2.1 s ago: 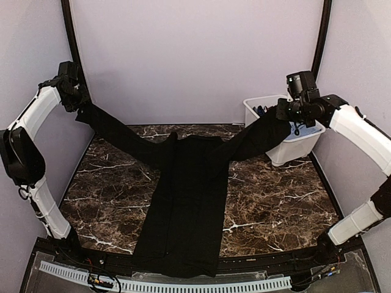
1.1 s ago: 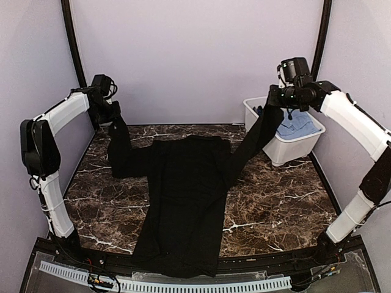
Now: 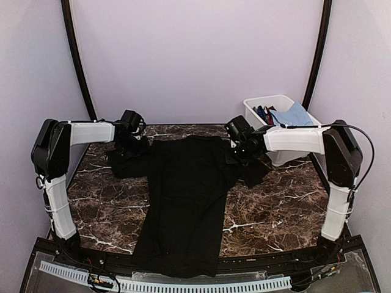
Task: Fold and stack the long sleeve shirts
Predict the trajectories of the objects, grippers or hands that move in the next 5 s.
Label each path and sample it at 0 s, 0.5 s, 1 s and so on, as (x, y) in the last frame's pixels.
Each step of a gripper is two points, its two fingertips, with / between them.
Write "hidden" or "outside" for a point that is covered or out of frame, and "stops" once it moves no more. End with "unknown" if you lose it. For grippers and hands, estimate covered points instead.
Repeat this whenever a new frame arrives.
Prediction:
black long sleeve shirt: (183, 197) (180, 195) (176, 190) (176, 190) (176, 190) (176, 190) (176, 190) (176, 190) (177, 190) (181, 192) (187, 195)
robot's left gripper: (144, 157)/(151, 154) (133, 163)/(138, 159) (121, 157)/(126, 154) (117, 146)/(127, 142) (132, 161)/(143, 158) (130, 174)/(141, 170) (130, 176)/(140, 172) (129, 179)/(139, 175) (129, 178)/(139, 174) (129, 178)/(139, 175) (134, 183)/(143, 180)
robot's right gripper: (227, 160)/(233, 160) (236, 169)/(241, 169) (246, 164)/(252, 163) (238, 153)/(247, 152) (212, 194)/(222, 191) (213, 216)/(224, 213) (231, 218)/(242, 215) (207, 224)/(219, 220) (214, 229)/(222, 226) (232, 229)/(234, 229) (242, 228)/(247, 227)

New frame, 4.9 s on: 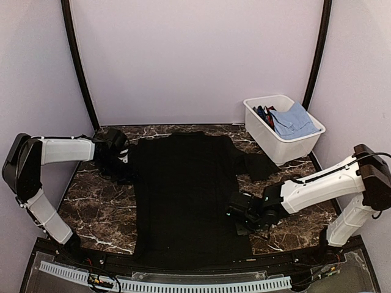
black long sleeve shirt: (187, 195) (187, 195) (185, 193) (183, 193) (187, 193) (187, 195) (186, 197) (182, 198) (177, 198) stops
robot's left gripper: (134, 183)/(142, 180) (138, 183)/(146, 181) (133, 180)/(140, 178) (127, 179)/(134, 177) (133, 182)/(141, 180) (129, 179)/(138, 177) (143, 193)/(152, 190) (132, 191)/(141, 189) (137, 176)/(147, 174) (153, 171)/(163, 169) (155, 171)/(165, 169)
robot's right gripper: (242, 228)/(246, 227) (223, 206)/(229, 205) (227, 213)/(232, 212) (232, 207)/(237, 207) (241, 208)/(247, 208) (234, 213)/(245, 211) (217, 231)/(228, 228) (203, 233)/(214, 229) (250, 170)/(261, 171) (259, 169)/(269, 170) (258, 173)/(265, 174)

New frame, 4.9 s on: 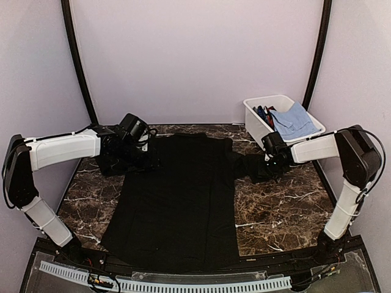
robot's left gripper: (155, 172)/(165, 169) (158, 172)/(168, 169) (161, 172)/(171, 169) (163, 171)/(173, 169) (164, 171)/(174, 168) (176, 170)/(185, 167) (190, 172)/(199, 167) (181, 188)/(192, 180) (175, 189)/(186, 183) (176, 185)/(186, 182) (181, 183)/(189, 181)
robot's right gripper: (258, 173)/(266, 174) (261, 173)/(261, 173) (259, 173)/(263, 174) (255, 179)/(263, 180) (258, 180)/(258, 180) (243, 162)/(243, 162) (205, 174)/(205, 174) (185, 192)/(190, 191) (194, 188)/(201, 186) (213, 191)/(220, 189) (221, 187)/(229, 186)

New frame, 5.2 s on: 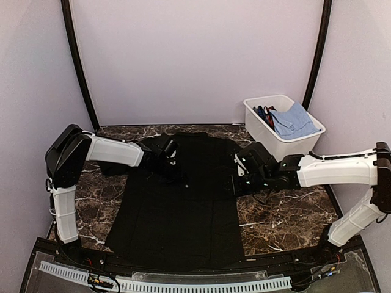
robot's left gripper: (181, 182)/(188, 180) (188, 180)/(189, 179) (189, 154)/(190, 154) (172, 151)/(172, 151) (172, 185)/(172, 185) (179, 180)/(180, 179) (181, 178)/(181, 178) (177, 173)/(184, 167) (176, 146)/(187, 148) (199, 161)/(206, 171) (201, 165)/(207, 174)
robot's right gripper: (223, 188)/(231, 187) (235, 183)/(243, 183) (253, 181)/(261, 183) (246, 185)/(258, 187) (212, 197)/(228, 192) (185, 204)/(203, 188) (186, 194)/(190, 189) (192, 185)/(192, 185) (200, 181)/(200, 181) (205, 180)/(205, 180) (208, 179)/(208, 179)

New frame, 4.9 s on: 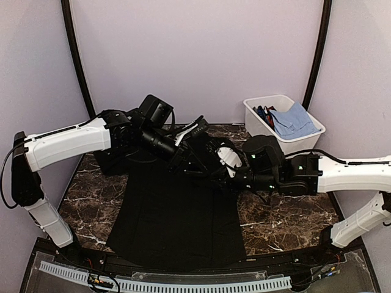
robot's left gripper: (202, 165)/(207, 174) (201, 165)/(208, 176) (204, 172)/(206, 176) (194, 159)/(201, 170) (202, 162)/(207, 173) (207, 166)/(209, 172) (207, 173)/(209, 177) (207, 174)/(210, 180) (208, 177)/(209, 177) (205, 148)/(206, 148) (168, 124)/(168, 124)
robot's right gripper: (208, 179)/(208, 179) (208, 180)/(208, 180) (210, 179)/(210, 179) (216, 176)/(216, 176) (217, 174)/(217, 174) (215, 176)/(215, 176) (214, 176)/(214, 176) (214, 176)/(214, 176) (214, 176)/(214, 176) (231, 158)/(249, 151) (244, 164)/(262, 165)

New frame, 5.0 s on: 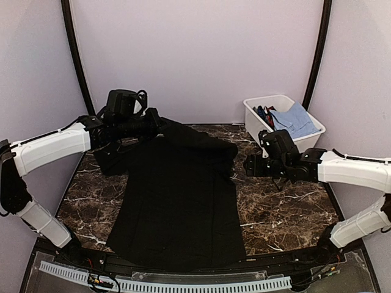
black long sleeve shirt: (175, 197) (173, 197) (173, 197) (173, 197) (175, 196) (180, 196) (182, 196) (184, 193) (185, 191) (185, 194) (188, 195)
robot's left gripper: (168, 124)/(168, 124) (143, 119)/(144, 119) (137, 123)/(138, 123) (138, 121)/(138, 121) (148, 118)/(148, 118) (160, 121)/(160, 120) (206, 84)/(206, 84) (235, 75)/(235, 75) (237, 69)/(237, 69) (233, 93)/(233, 93) (224, 98)/(224, 98)
robot's right gripper: (244, 164)/(262, 165) (234, 177)/(250, 177) (229, 182)/(242, 181) (233, 186)/(234, 186) (240, 186)/(240, 186) (238, 180)/(246, 180) (229, 177)/(236, 176) (217, 180)/(220, 179) (210, 169)/(212, 169) (234, 165)/(238, 165) (240, 169)/(248, 169)

